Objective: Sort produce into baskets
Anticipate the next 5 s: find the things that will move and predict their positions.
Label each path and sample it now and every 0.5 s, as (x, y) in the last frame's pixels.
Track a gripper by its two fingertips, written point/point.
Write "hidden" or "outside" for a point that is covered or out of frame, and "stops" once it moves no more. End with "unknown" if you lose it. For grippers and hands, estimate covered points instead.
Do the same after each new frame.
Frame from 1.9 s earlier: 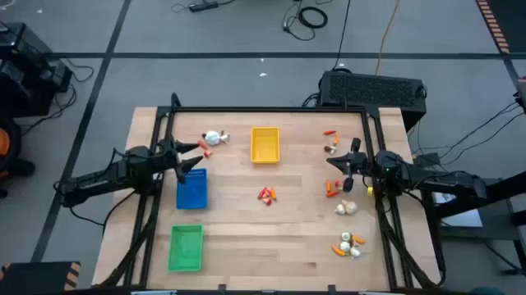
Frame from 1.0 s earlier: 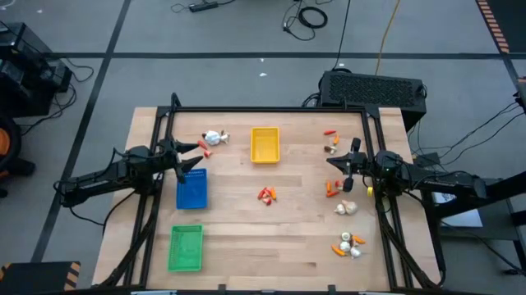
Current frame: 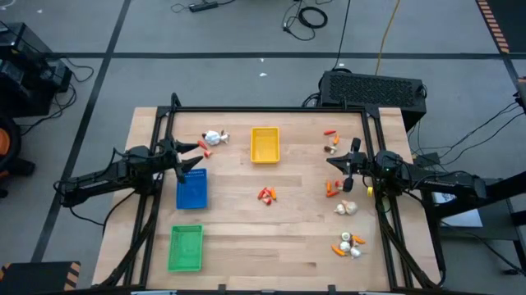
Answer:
robot's left gripper: (199, 146)/(203, 157) (199, 146)/(203, 157) (199, 146)/(203, 157) (199, 146)/(203, 157) (200, 146)/(203, 156) (199, 144)/(202, 154) (203, 144)/(205, 155) (223, 144)/(226, 158) (247, 158)/(247, 173) (269, 179)/(268, 193) (270, 185)/(268, 199)
robot's right gripper: (326, 160)/(326, 160) (326, 160)/(326, 160) (326, 160)/(326, 160) (326, 160)/(326, 160) (326, 160)/(326, 160) (327, 157)/(327, 157) (327, 152)/(328, 150) (317, 149)/(319, 143) (301, 163)/(302, 156) (300, 183)/(300, 176) (301, 190)/(300, 183)

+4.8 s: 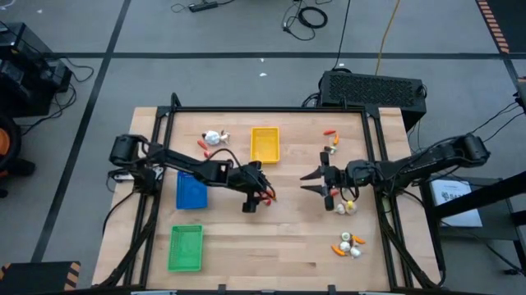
red chili pepper: (262, 193) (262, 193) (261, 193) (261, 193) (261, 193) hidden hidden hidden hidden hidden (248, 188)
robot's left gripper: (270, 184)/(268, 198) (269, 183)/(268, 197) (270, 185)/(269, 199) (269, 186)/(268, 200) (269, 187)/(267, 199) (270, 189)/(269, 199) (269, 189)/(268, 199) (267, 190)/(267, 196) (236, 175)/(236, 182) (200, 174)/(202, 180) (189, 179)/(191, 185)

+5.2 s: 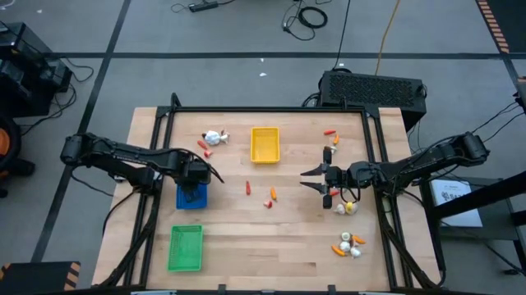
robot's left gripper: (189, 179)/(192, 185) (193, 177)/(196, 186) (205, 156)/(209, 166) (210, 146)/(211, 156) (205, 148)/(208, 158) (207, 146)/(210, 160) (207, 148)/(210, 160) (208, 152)/(210, 160) (206, 153)/(207, 157) (210, 154)/(211, 158) (201, 172)/(202, 176)

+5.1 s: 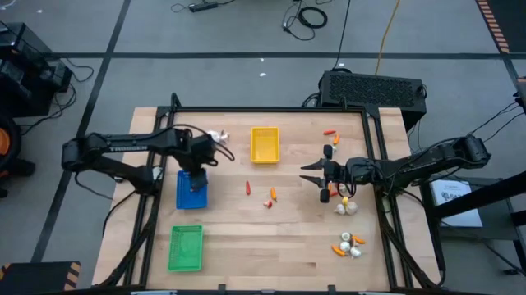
red mushroom with white stem: (339, 185) (339, 185) (339, 185) (339, 185) (339, 185) hidden hidden hidden hidden hidden (298, 176)
robot's left gripper: (200, 174)/(202, 177) (194, 181)/(195, 185) (197, 179)/(200, 187) (234, 174)/(235, 184) (249, 165)/(249, 176) (249, 166)/(249, 177) (249, 161)/(249, 173) (249, 160)/(249, 172) (249, 160)/(249, 172) (249, 160)/(249, 172) (251, 167)/(249, 178)
robot's right gripper: (300, 175)/(300, 169) (300, 175)/(300, 169) (300, 175)/(300, 169) (300, 175)/(300, 168) (304, 175)/(305, 169) (335, 180)/(339, 174) (334, 185)/(339, 175) (337, 187)/(342, 177) (337, 188)/(341, 180) (334, 183)/(335, 179) (303, 179)/(304, 175)

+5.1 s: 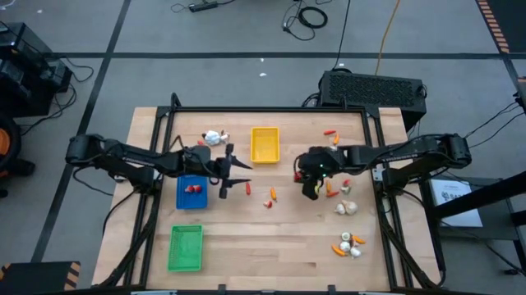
red mushroom with white stem: (298, 176) (285, 179) (284, 183) (284, 184) (283, 183) (280, 182) (279, 182) (278, 181) (276, 179) (261, 173) (225, 161)
robot's left gripper: (253, 169)/(252, 181) (268, 178)/(267, 189) (278, 185)/(276, 194) (279, 183)/(276, 195) (282, 183)/(278, 196) (283, 178)/(280, 189) (282, 177)/(280, 187) (282, 178)/(281, 184) (282, 177)/(281, 183) (269, 166)/(269, 173) (224, 157)/(226, 166)
robot's right gripper: (294, 180)/(295, 176) (281, 184)/(281, 180) (280, 188)/(280, 183) (280, 188)/(279, 183) (279, 187)/(278, 182) (276, 186)/(275, 181) (275, 185)/(274, 181) (275, 185)/(274, 181) (275, 186)/(274, 177) (282, 182)/(281, 171) (282, 182)/(281, 171)

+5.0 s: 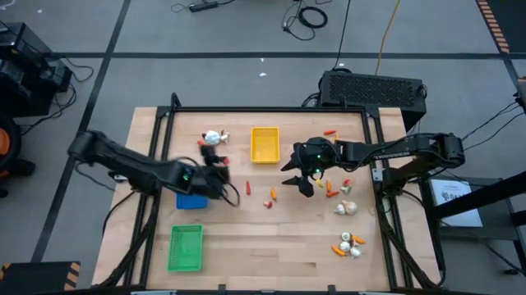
red mushroom with white stem: (225, 161) hidden hidden hidden (198, 193) stops
robot's left gripper: (224, 157)/(226, 166) (194, 179)/(196, 187) (191, 178)/(194, 188) (196, 173)/(199, 186) (243, 165)/(244, 179) (254, 163)/(255, 179) (262, 154)/(262, 169) (264, 160)/(262, 176) stops
robot's right gripper: (282, 182)/(281, 171) (281, 182)/(279, 170) (283, 188)/(281, 176) (283, 188)/(281, 176) (290, 201)/(291, 192) (295, 221)/(296, 212) (332, 222)/(338, 215) (341, 236)/(351, 231) (340, 239)/(350, 234) (345, 239)/(350, 236) (343, 236)/(343, 236)

